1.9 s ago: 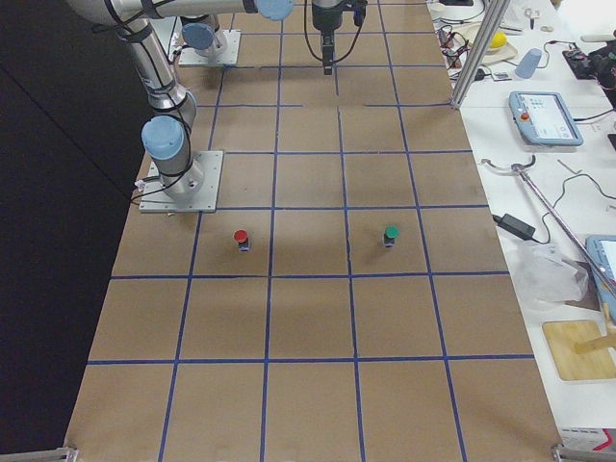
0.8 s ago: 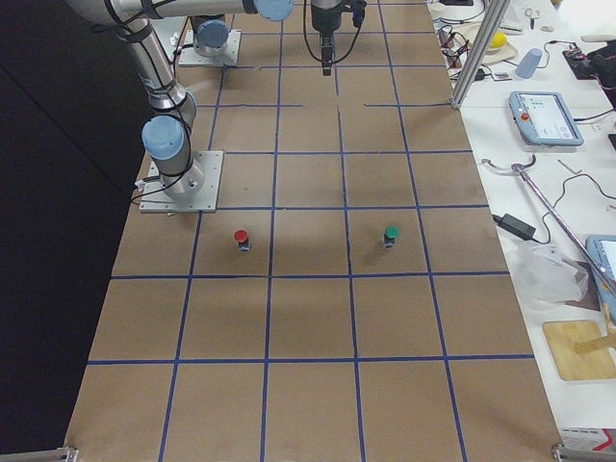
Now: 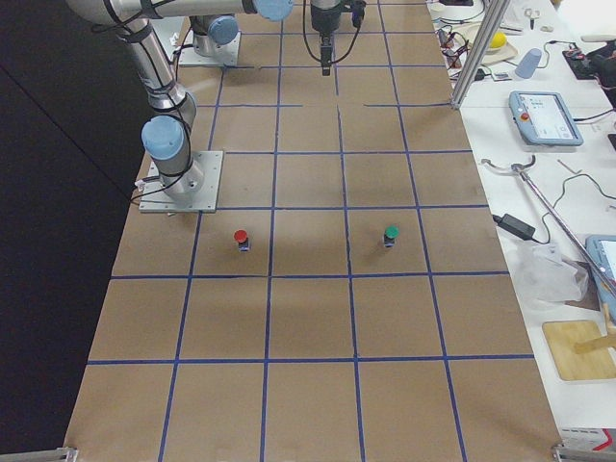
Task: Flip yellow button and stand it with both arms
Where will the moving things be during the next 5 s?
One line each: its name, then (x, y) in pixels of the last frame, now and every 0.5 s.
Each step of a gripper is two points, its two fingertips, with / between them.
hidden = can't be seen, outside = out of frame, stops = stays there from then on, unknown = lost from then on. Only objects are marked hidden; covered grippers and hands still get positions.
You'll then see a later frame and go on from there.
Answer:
robot's left gripper: outside/(314, 2) (321, 2)/(311, 9) (321, 5)/(313, 11) (321, 4)/(316, 7) (323, 4)/(319, 7) (322, 11)/(318, 11) (326, 15)/(324, 11) (325, 12)/(324, 3) (319, 10)/outside (323, 3)/outside (324, 2)/outside
robot's right gripper: (327, 55)/(326, 75) (326, 56)/(326, 75) (327, 56)/(326, 75) (327, 56)/(326, 76) (327, 57)/(327, 76) (327, 56)/(327, 76) (335, 57)/(332, 80) (334, 42)/(325, 70) (332, 21)/(313, 46) (335, 6)/(309, 23) outside/(308, 11)

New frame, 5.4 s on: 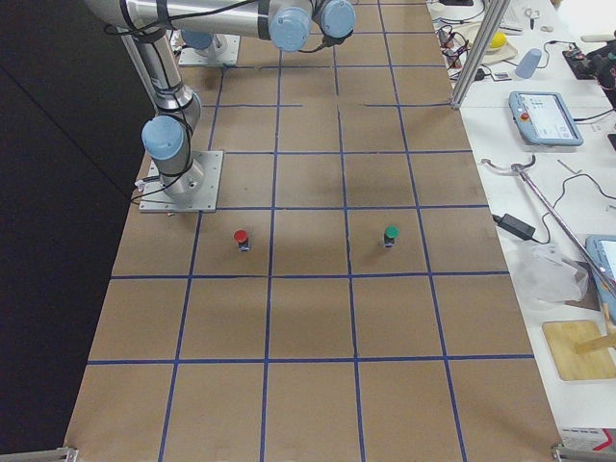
yellow push button: hidden hidden hidden hidden hidden hidden hidden hidden hidden (321, 200) (315, 216)
robot's left gripper: (324, 3)/outside (324, 3)/outside (324, 3)/outside (324, 2)/outside (324, 3)/outside (322, 7)/outside (325, 7)/outside (326, 18)/(327, 4) (334, 7)/(333, 9) outside outside
robot's right gripper: outside/(306, 6) outside/(311, 8) outside/(313, 10) (329, 1)/(317, 7) outside/(318, 6) (333, 2)/(322, 8) (327, 45)/(315, 51) (322, 95)/(312, 100) (326, 158)/(316, 163) (326, 206)/(314, 210) (318, 227)/(305, 230)

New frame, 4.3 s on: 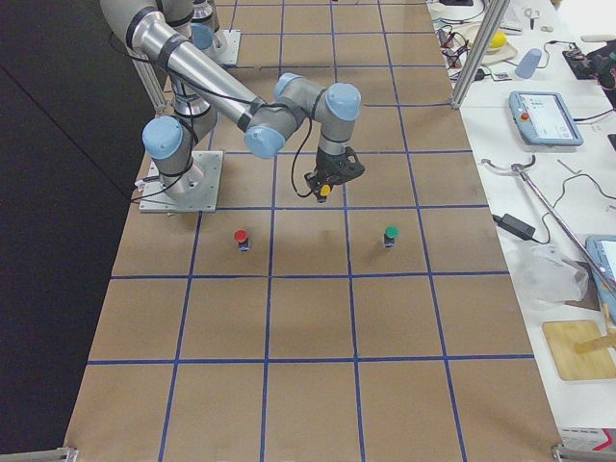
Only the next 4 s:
yellow push button: (323, 193) (318, 210) (312, 227) (307, 236) stops
robot's left gripper: outside/(332, 1) outside outside stops
robot's right gripper: (327, 191)/(316, 196) (320, 221)/(308, 224) (314, 232)/(302, 235) (316, 234)/(298, 236) (319, 225)/(297, 227) (326, 189)/(301, 192) (338, 124)/(311, 134) (321, 58)/(307, 74) (316, 46)/(312, 65)

